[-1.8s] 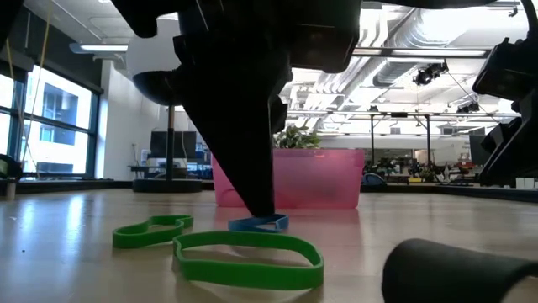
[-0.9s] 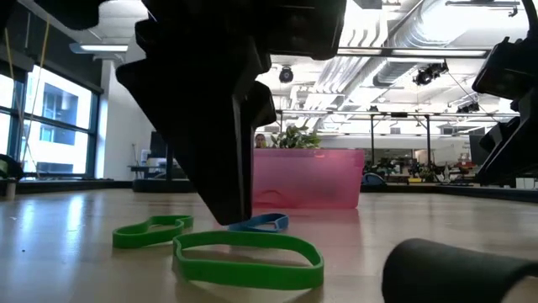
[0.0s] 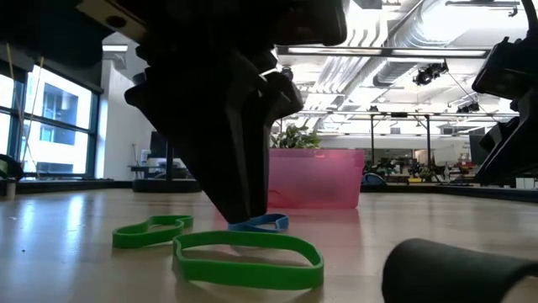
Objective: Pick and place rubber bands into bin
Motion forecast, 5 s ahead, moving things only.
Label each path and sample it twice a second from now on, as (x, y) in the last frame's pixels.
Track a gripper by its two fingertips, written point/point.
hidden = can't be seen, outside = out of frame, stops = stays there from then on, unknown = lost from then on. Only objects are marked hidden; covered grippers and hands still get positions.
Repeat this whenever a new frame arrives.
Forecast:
blue rubber band: (258, 224) (258, 224) (257, 225) (275, 214) (326, 91) (306, 113) (303, 129) (308, 136) hidden hidden hidden
robot's left gripper: (257, 196)/(243, 199) (257, 210)/(238, 215) (259, 220)/(250, 224) (280, 203)/(280, 203) (352, 62)/(352, 62) (306, 111)/(306, 111) (304, 123)/(304, 123) (304, 133)/(304, 133) (306, 137)/(304, 135) (291, 126)/(286, 122) (294, 67)/(287, 61)
robot's right gripper: (489, 173)/(479, 180) (489, 172)/(479, 179) (489, 172)/(479, 180) (487, 171)/(477, 179) (490, 173)/(479, 180) (490, 172)/(483, 182) (455, 166)/(454, 176) (428, 169)/(432, 178) (428, 168)/(431, 177) (435, 173)/(437, 182) (443, 179)/(442, 186)

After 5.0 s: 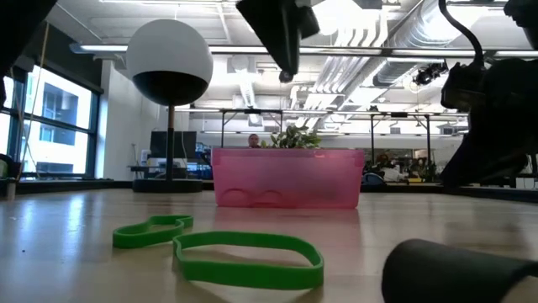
green rubber band: (152, 231) (152, 231) (152, 231) (152, 231) (150, 232) (150, 232) (154, 232) (166, 231) (251, 182) (306, 69) (297, 95)
robot's left gripper: (294, 67)/(287, 61) (251, 28)/(240, 17) (217, 66)/(196, 61) (228, 148)/(199, 149) (194, 201)/(158, 202) (196, 219)/(158, 221) (190, 230)/(174, 232) (187, 240)/(186, 240) (259, 155)/(259, 155) (316, 58)/(316, 58) (303, 60)/(303, 60)
robot's right gripper: (443, 179)/(442, 186) (442, 179)/(441, 185) (445, 177)/(445, 185) (475, 183)/(469, 190) (502, 192)/(492, 197) (498, 191)/(488, 196) (494, 190)/(485, 195) (493, 189)/(485, 195) (490, 186)/(484, 193) (494, 202)/(487, 208) (490, 209)/(483, 216)

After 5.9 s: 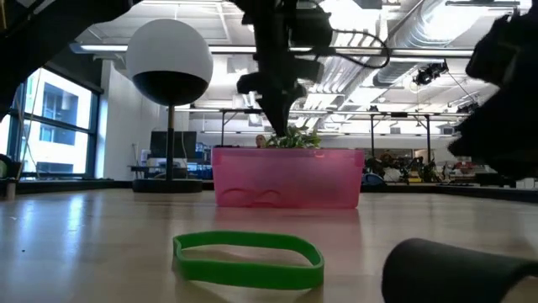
robot's left gripper: (281, 130)/(281, 130) (261, 150)/(261, 150) (261, 153)/(259, 153) (277, 138)/(272, 138) (325, 70)/(320, 68) (306, 4)/outside outside (290, 134)/(260, 132) (284, 199)/(262, 204) (287, 201)/(264, 206) (274, 183)/(256, 187)
robot's right gripper: (461, 137)/(452, 154) (426, 77)/(421, 96) (416, 56)/(414, 73) (423, 61)/(418, 79) (427, 76)/(422, 91) (436, 74)/(427, 90) (435, 74)/(427, 90) (440, 75)/(431, 92) (442, 76)/(432, 93) (447, 78)/(436, 95) (448, 83)/(436, 99)

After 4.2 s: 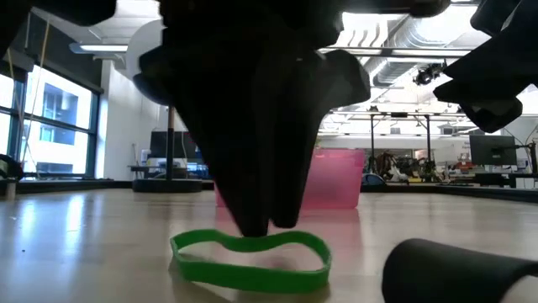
green rubber band: (251, 261) (250, 260) (250, 261) (250, 261) (250, 261) (250, 261) (250, 261) (250, 261) (250, 261) (257, 239) (268, 200)
robot's left gripper: (285, 201)/(262, 206) (271, 201)/(248, 205) (278, 177)/(259, 178) (305, 172)/(287, 173) (306, 181)/(283, 181) (307, 181)/(283, 182) (308, 181)/(285, 183) (309, 181)/(285, 183) (295, 238)/(262, 247) (281, 251)/(279, 251) (318, 168)/(317, 168)
robot's right gripper: (447, 76)/(435, 93) (447, 81)/(436, 97) (448, 84)/(437, 100) (449, 87)/(437, 102) (449, 89)/(438, 104) (449, 89)/(438, 104) (449, 89)/(438, 105) (448, 89)/(438, 105) (449, 90)/(438, 106) (449, 97)/(439, 112) (450, 99)/(440, 113)

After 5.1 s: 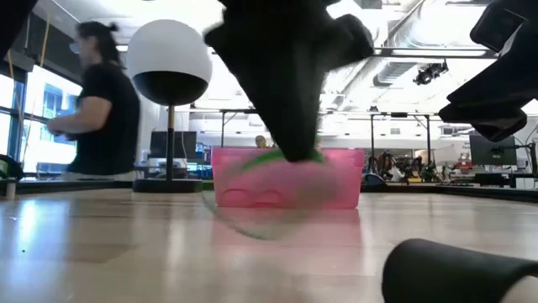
green rubber band: (271, 193) (270, 119) (278, 135) (280, 141) (283, 146) hidden hidden hidden hidden hidden hidden
robot's left gripper: (307, 146)/(307, 146) (279, 97)/(279, 97) (286, 120)/(286, 120) (284, 133)/(284, 133) (286, 137)/(286, 137) (285, 136)/(282, 137) (293, 117)/(287, 118) (306, 41)/(299, 36) outside outside outside
robot's right gripper: (451, 101)/(441, 115) (452, 109)/(441, 121) (452, 113)/(442, 125) (439, 109)/(433, 121) (428, 106)/(425, 116) (432, 106)/(428, 118) (441, 109)/(436, 123) (454, 115)/(447, 131) (475, 25)/(454, 53) outside outside

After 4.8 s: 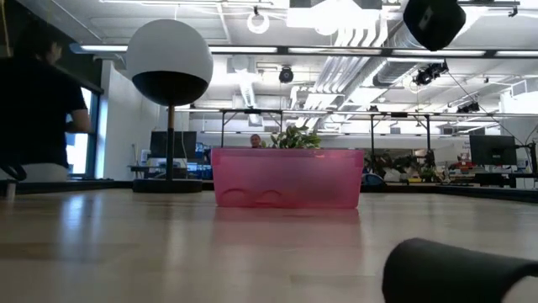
wide black rubber band: (458, 275) (458, 275) (458, 275) (458, 275) (458, 275) (458, 275) (458, 275) (458, 275) (458, 275) (468, 237) (492, 143)
robot's right gripper: outside outside outside outside outside/(420, 38) (461, 52)/(395, 97) (442, 47)/(344, 111) outside/(426, 199) outside/(400, 260) outside (410, 134)/(408, 135)

